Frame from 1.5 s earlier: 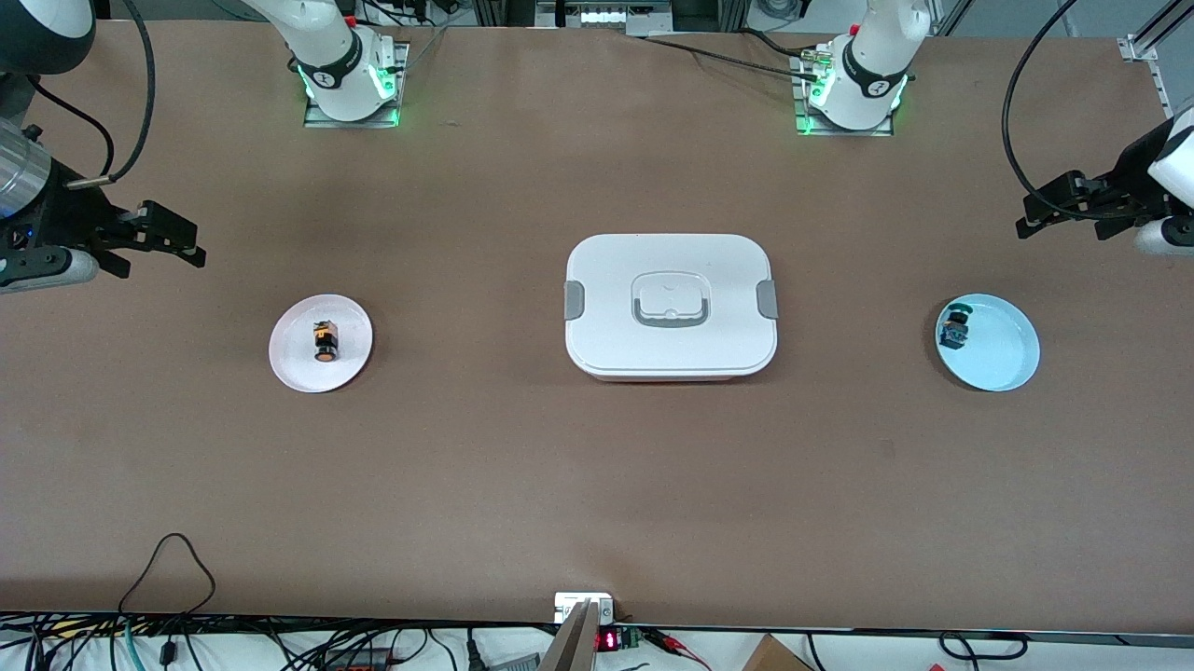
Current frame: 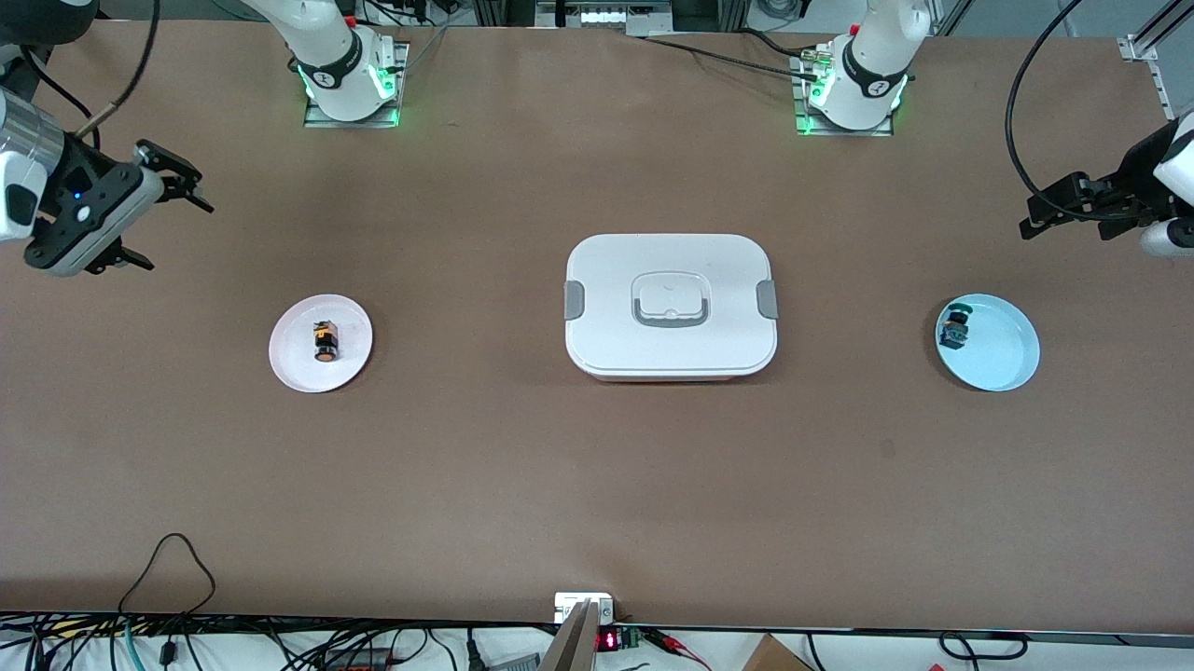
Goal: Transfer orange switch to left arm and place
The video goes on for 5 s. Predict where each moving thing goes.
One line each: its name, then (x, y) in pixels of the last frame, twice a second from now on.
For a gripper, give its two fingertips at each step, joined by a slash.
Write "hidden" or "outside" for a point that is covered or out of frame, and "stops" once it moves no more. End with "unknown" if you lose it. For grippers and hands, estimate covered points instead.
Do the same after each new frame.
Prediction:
robot's right gripper: (150, 262)/(206, 211) (160, 266)/(176, 198) (158, 256)/(168, 187) (212, 291)/(217, 228) (275, 324)/(279, 271) (304, 353)/(301, 305) (313, 364)/(310, 318) stops

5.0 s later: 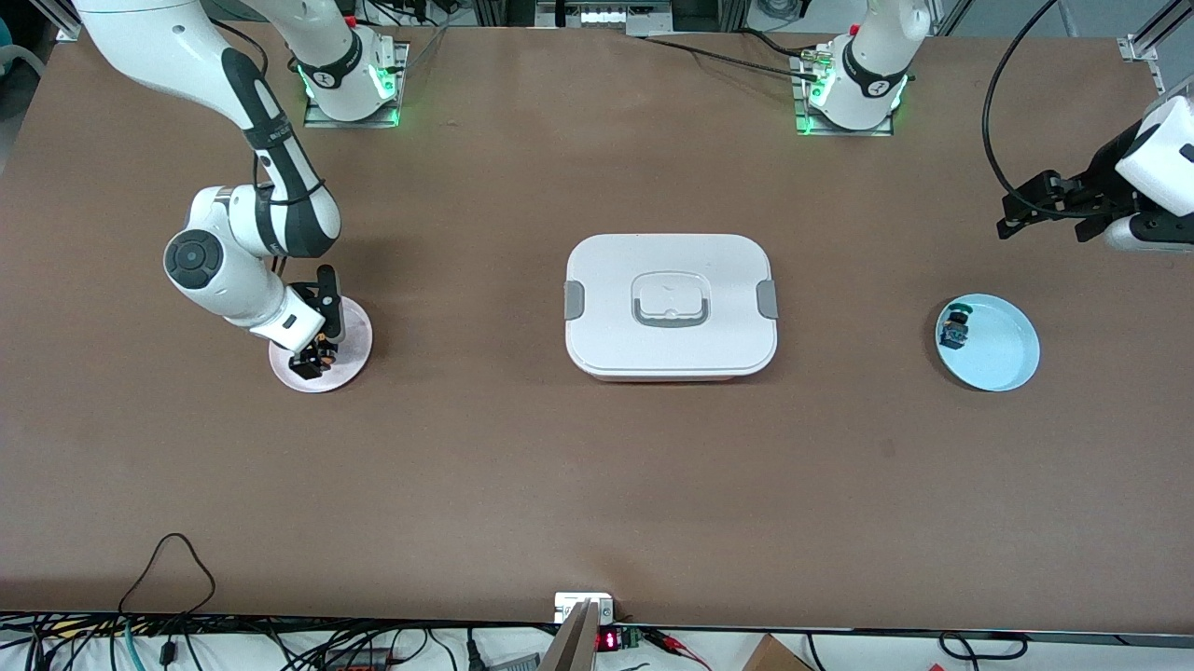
orange and black switch: (325, 341) (325, 341) (325, 341) (269, 309) (194, 267) (143, 234) (184, 239) (225, 244) (261, 248) (271, 250) (277, 252)
robot's left gripper: (1002, 233)/(1074, 236) (996, 231)/(1068, 234) (995, 230)/(1067, 234) (995, 230)/(1067, 234) (998, 231)/(1071, 235) (998, 235)/(1070, 238) (943, 194)/(1002, 205) (919, 210)/(955, 222) (904, 224)/(906, 237) (863, 227)/(860, 248) (819, 233)/(811, 257)
robot's right gripper: (320, 368)/(317, 323) (321, 370)/(318, 325) (325, 373)/(321, 329) (315, 369)/(312, 333) (208, 321)/(212, 275) (130, 264)/(140, 212) (182, 269)/(187, 218) (265, 270)/(263, 219) (280, 275)/(273, 224) stops

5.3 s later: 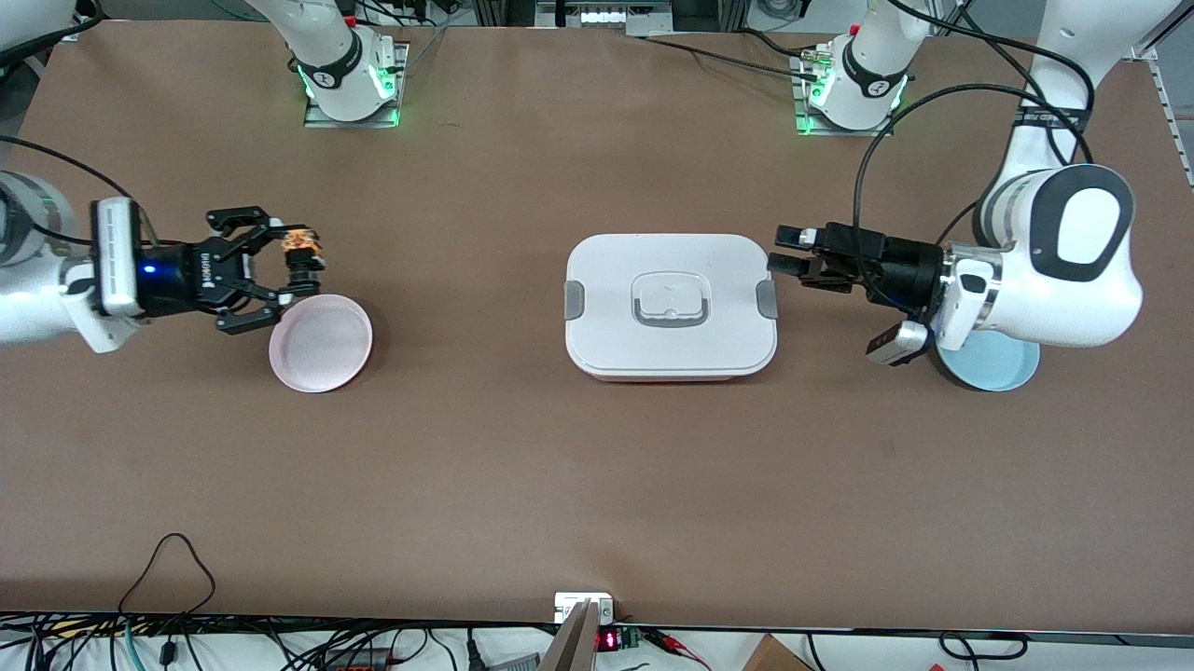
orange and black switch: (300, 257) (415, 257) (529, 257) (644, 257) (640, 260) (641, 262) (642, 263) (642, 263) (642, 263) (649, 265) (693, 277)
robot's left gripper: (774, 235)/(766, 260) (729, 231)/(719, 255) (691, 228)/(683, 251) (660, 233)/(655, 248) (661, 241)/(656, 251) (642, 245)/(636, 253) (632, 244)/(626, 251) (624, 246)/(621, 250) (623, 246)/(621, 250) (624, 249)/(622, 253) (648, 262)/(646, 265)
robot's right gripper: (323, 285)/(317, 233) (453, 288)/(444, 233) (580, 294)/(578, 236) (655, 285)/(658, 228) (652, 288)/(655, 231) (652, 289)/(655, 231) (654, 288)/(658, 231) (655, 289)/(659, 233) (654, 290)/(659, 233) (546, 320)/(544, 241) (373, 276)/(358, 197)

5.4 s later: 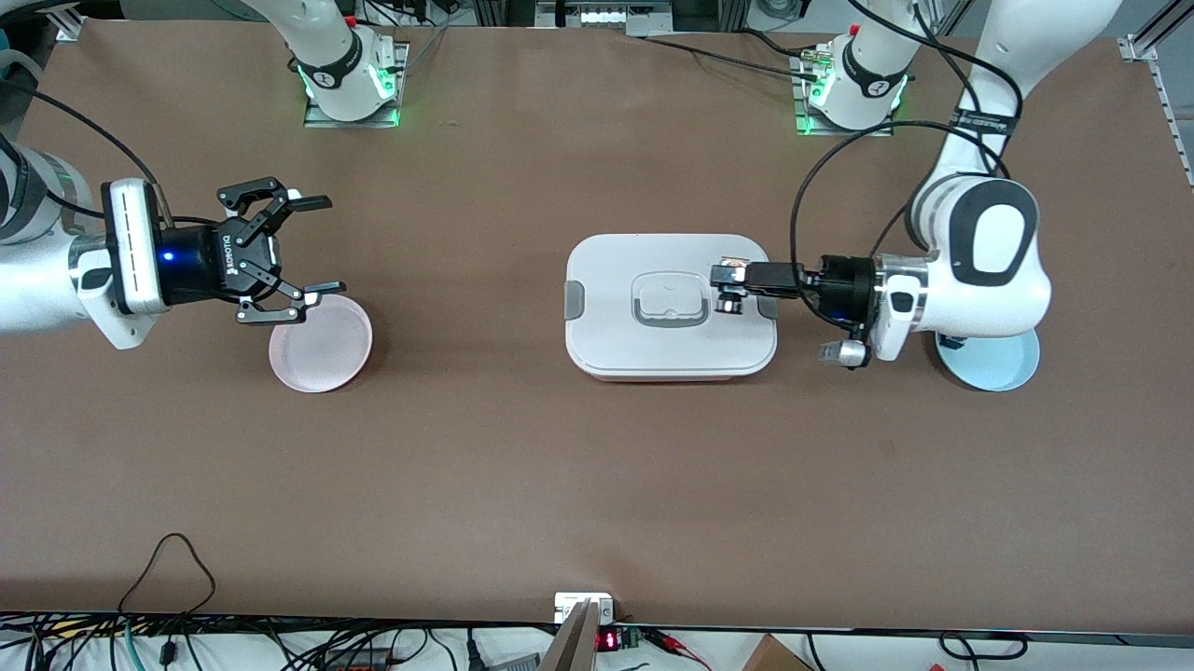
orange and black switch: (729, 287) (796, 282) (874, 276) (925, 278) (961, 293) (992, 310) (1018, 330) (1026, 342) (1030, 354) (1025, 358) (1009, 348)
robot's left gripper: (710, 274)/(710, 277) (774, 269)/(777, 273) (859, 263)/(868, 267) (909, 263)/(921, 272) (958, 270)/(969, 286) (983, 302)/(991, 320) (1024, 319)/(1030, 338) (1028, 331)/(1031, 349) (1031, 346)/(1034, 364) (1030, 354)/(1032, 372) (1002, 340)/(1004, 357)
robot's right gripper: (347, 282)/(334, 205) (257, 257)/(257, 183) (140, 226)/(173, 170) (66, 181)/(129, 147) (34, 167)/(109, 145) (50, 195)/(127, 195) (66, 202)/(139, 198) (60, 208)/(133, 201) (63, 208)/(136, 201) (95, 206)/(167, 204) (109, 204)/(181, 201)

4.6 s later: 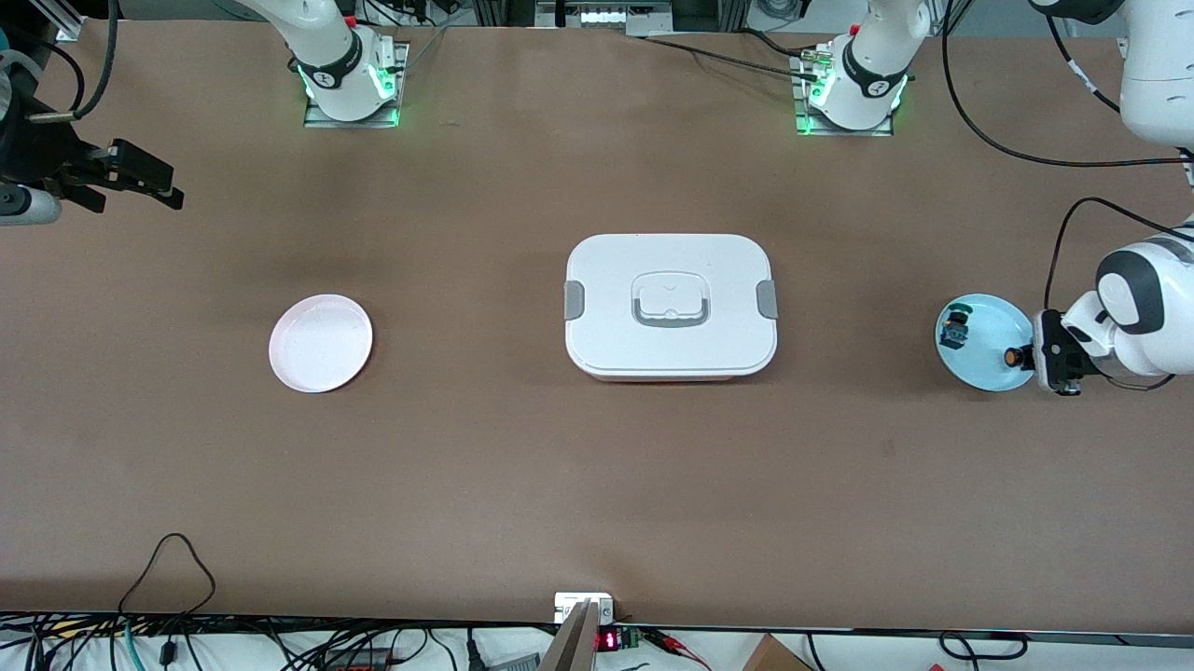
orange and black switch: (1022, 358) (1004, 344) stops
robot's left gripper: (1024, 351)/(1026, 368) (1000, 336)/(1001, 352) (999, 335)/(1000, 352) (997, 334)/(998, 351) (995, 327)/(999, 361) (1001, 313)/(1005, 361) (1019, 299)/(1023, 350) (1038, 280)/(1041, 335) (1024, 262)/(1032, 322) (974, 218)/(998, 281) (943, 214)/(1002, 251)
robot's right gripper: (105, 205)/(177, 203) (114, 204)/(187, 201) (110, 204)/(183, 201) (109, 204)/(181, 201) (109, 204)/(181, 202) (109, 204)/(181, 201) (100, 210)/(174, 207) (91, 218)/(166, 216) (97, 215)/(172, 213) (91, 226)/(167, 223) (81, 235)/(159, 233)

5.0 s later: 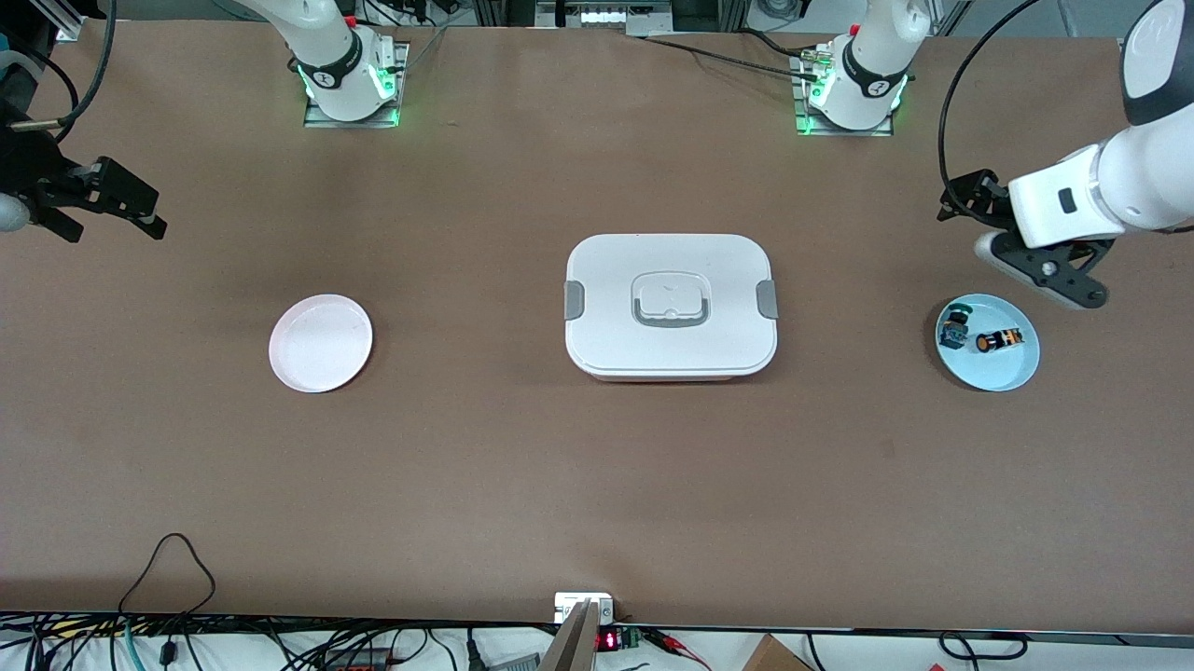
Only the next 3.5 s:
robot's left gripper: (943, 215)/(1004, 249) (966, 226)/(1038, 238) (1004, 238)/(1075, 243) (989, 241)/(1058, 246) (980, 226)/(1048, 231) (996, 227)/(1066, 230) (1012, 225)/(1084, 228) (1013, 226)/(1089, 229)

